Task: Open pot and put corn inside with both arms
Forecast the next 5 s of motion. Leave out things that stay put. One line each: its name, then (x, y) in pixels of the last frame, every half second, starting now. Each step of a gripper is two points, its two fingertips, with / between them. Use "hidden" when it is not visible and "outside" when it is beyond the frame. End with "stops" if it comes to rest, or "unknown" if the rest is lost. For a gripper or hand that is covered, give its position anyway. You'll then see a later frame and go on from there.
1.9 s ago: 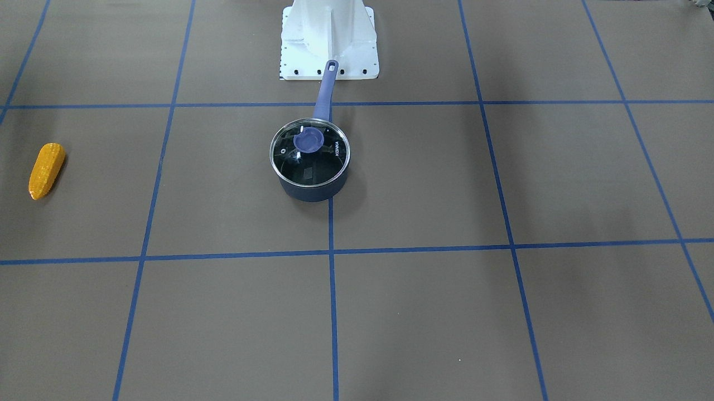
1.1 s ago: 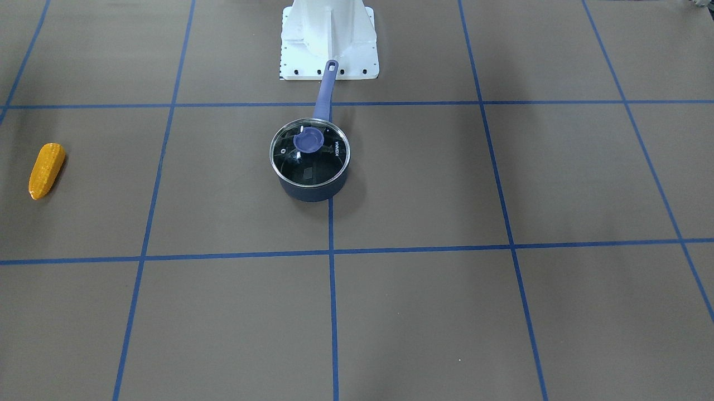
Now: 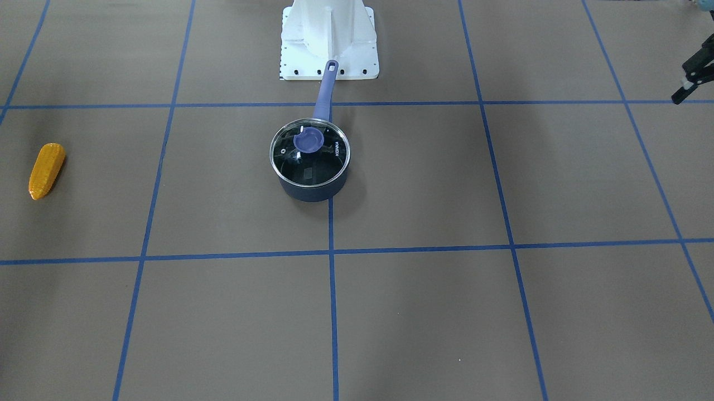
robot's left gripper: outside/(676, 104) (601, 158)/(556, 145) (466, 150)/(420, 142) (371, 141)/(326, 136) (341, 138)/(299, 133) (333, 136)/(292, 131) (327, 143)/(287, 137) (328, 146)/(288, 140) (326, 146)/(288, 140) (326, 147)/(290, 141) (321, 146)/(292, 142)

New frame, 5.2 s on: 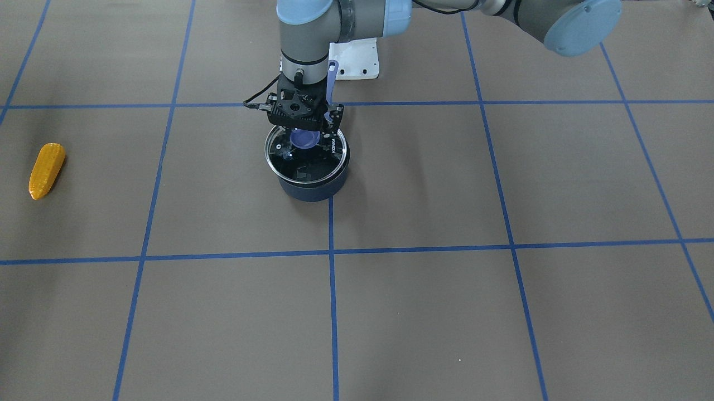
glass lid with blue knob: (306, 150) (379, 153) (453, 157) (496, 161) (533, 165) (570, 170) stops
robot's left gripper: (319, 143)/(290, 138) (339, 142)/(309, 134) (461, 154)/(431, 142) (569, 148)/(541, 133) (591, 151)/(565, 137) (591, 171)/(567, 157) (590, 173)/(566, 160) (600, 175)/(565, 157) (675, 163)/(634, 149) outside outside
robot's right gripper: outside outside outside outside outside outside outside outside outside outside (14, 150)/outside

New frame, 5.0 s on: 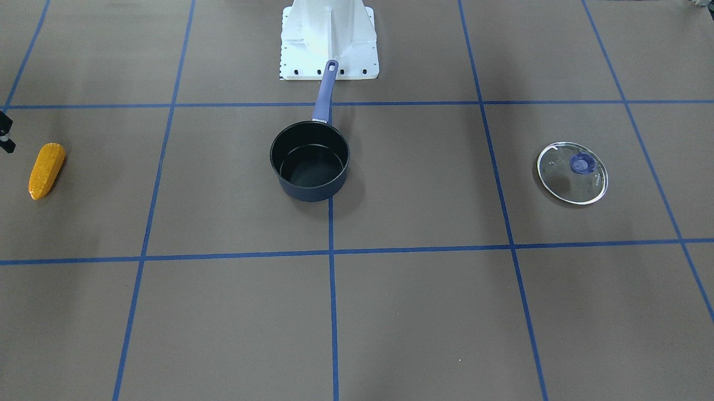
yellow corn cob: (47, 170) (47, 170) (47, 171) (47, 172) (79, 178) (143, 189) (199, 186) (251, 176) (303, 166) (320, 163) (320, 163)
robot's right gripper: (11, 151)/outside (43, 157)/outside (55, 176)/(14, 179) (62, 181)/(28, 184) (71, 182)/(53, 184) (138, 204)/(120, 207) (256, 193)/(240, 197) (324, 164)/(308, 169) (330, 161)/(296, 170) (291, 184)/(249, 191) (141, 217)/(89, 226)

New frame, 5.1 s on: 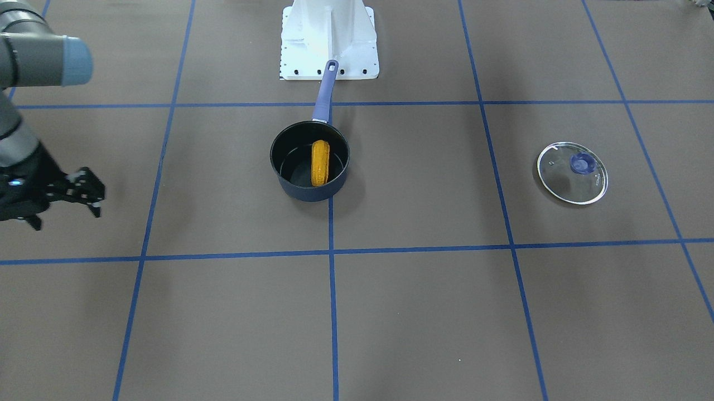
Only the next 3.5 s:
robot's right gripper: (101, 216)/(46, 228) outside outside outside outside outside outside outside

